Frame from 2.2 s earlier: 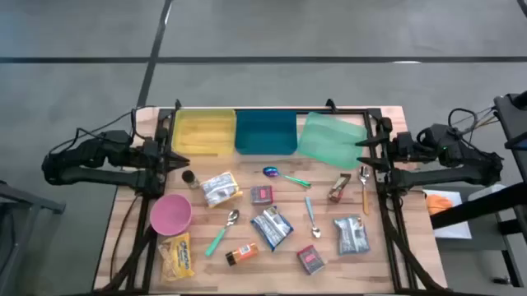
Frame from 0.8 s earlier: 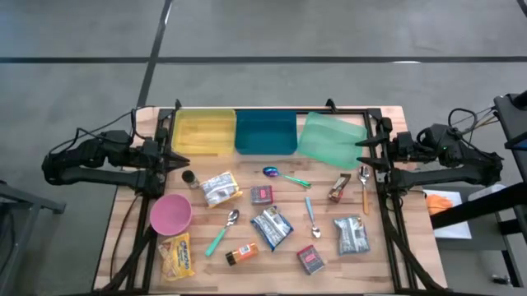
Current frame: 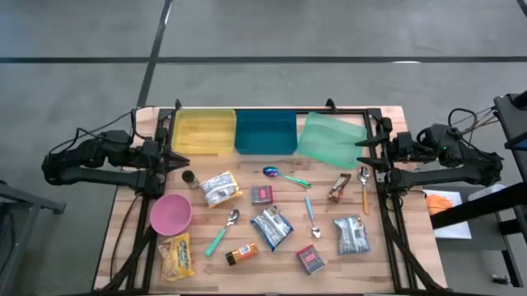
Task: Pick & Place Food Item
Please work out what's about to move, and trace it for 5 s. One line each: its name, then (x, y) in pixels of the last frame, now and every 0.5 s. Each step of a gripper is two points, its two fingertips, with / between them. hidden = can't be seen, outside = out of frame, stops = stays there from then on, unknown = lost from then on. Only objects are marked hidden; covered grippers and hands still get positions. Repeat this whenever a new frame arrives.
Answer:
robot's left gripper: (191, 161)/(191, 165) (191, 158)/(191, 162) (197, 145)/(197, 147) (199, 148)/(199, 150) (188, 162)/(189, 164) (187, 172)/(187, 177) (187, 168)/(189, 185) (189, 172)/(191, 190) (190, 171)/(192, 188) stops
robot's right gripper: (355, 159)/(353, 146) (359, 153)/(356, 142) (346, 143)/(344, 133) (346, 150)/(344, 139) (346, 146)/(347, 138) (344, 148)/(346, 139) stops

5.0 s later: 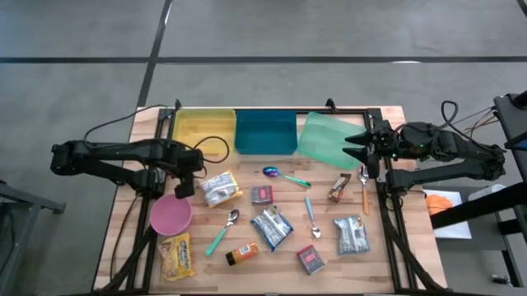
spice jar with black lid: (190, 179) (191, 179) (192, 179) (193, 179) hidden hidden (187, 135) (184, 137) stops
robot's left gripper: (188, 168)/(191, 185) (186, 170)/(190, 185) (187, 174)/(190, 183) (188, 174)/(191, 183) (190, 166)/(194, 176) (184, 140)/(192, 147) (179, 128)/(187, 133) (178, 130)/(187, 134) (177, 133)/(186, 136) (177, 136)/(186, 139) (174, 135)/(190, 141)

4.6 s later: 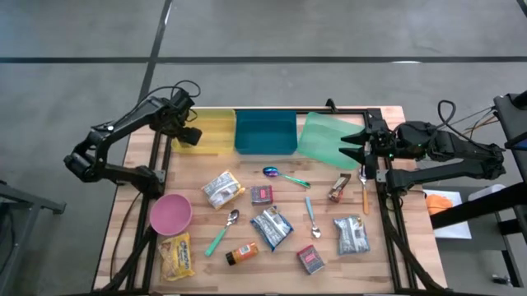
robot's left gripper: (177, 136)/(187, 139) (174, 135)/(190, 141) (179, 126)/(194, 133) (211, 132)/(224, 141) (221, 144)/(232, 155) stops
robot's right gripper: (338, 150)/(340, 141) (338, 150)/(340, 141) (338, 147)/(340, 138) (336, 152)/(340, 142) (356, 151)/(364, 148) (351, 175)/(359, 170) (360, 204)/(361, 195) (352, 216)/(354, 207) (353, 220)/(354, 212) (352, 224)/(353, 216) (353, 221)/(353, 218)

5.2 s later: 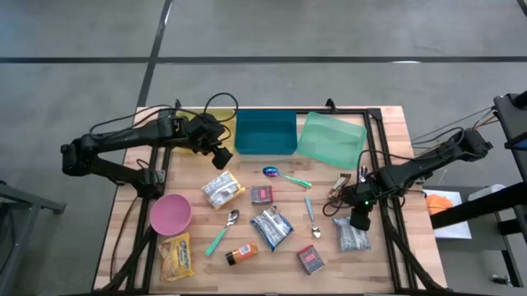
silver snack bag: (352, 233) (352, 234) (352, 235) (352, 235) (352, 235) (355, 236) (344, 233) (328, 224) (311, 197) (310, 174) (311, 173)
robot's right gripper: (353, 221)/(353, 220) (351, 222)/(351, 222) (347, 223)/(347, 219) (349, 223)/(350, 213) (350, 225)/(350, 220) (350, 224)/(350, 224) (341, 223)/(341, 223) (331, 217)/(331, 217) (316, 182)/(316, 182) (313, 154)/(313, 154) (316, 177)/(316, 173)

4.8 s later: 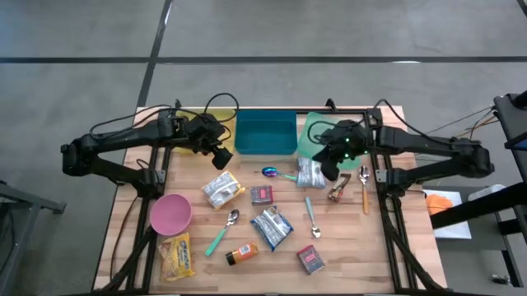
silver snack bag: (311, 173) (311, 173) (311, 173) (311, 173) (309, 171) (307, 171) (306, 172) (305, 164) (318, 138) (323, 131) (320, 136)
robot's right gripper: (313, 162)/(313, 161) (322, 184)/(323, 173) (315, 188)/(318, 177) (316, 187)/(317, 175) (317, 189)/(318, 177) (316, 184)/(317, 176) (316, 185)/(316, 184) (314, 173)/(315, 173) (326, 144)/(326, 144) stops

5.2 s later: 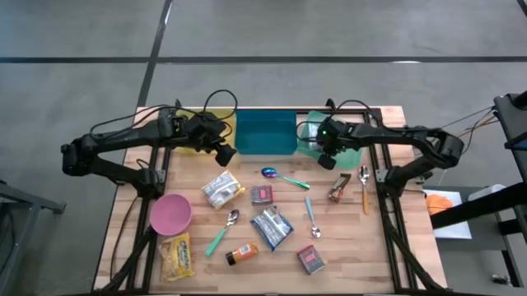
robot's right gripper: (324, 148)/(324, 148) (324, 147)/(324, 147) (324, 148)/(324, 148) (325, 153)/(328, 147) (340, 161)/(346, 156) (351, 173)/(358, 169) (355, 177)/(362, 173) (358, 188)/(359, 186) (356, 196)/(360, 191) (360, 198)/(361, 197) (364, 204)/(364, 202)

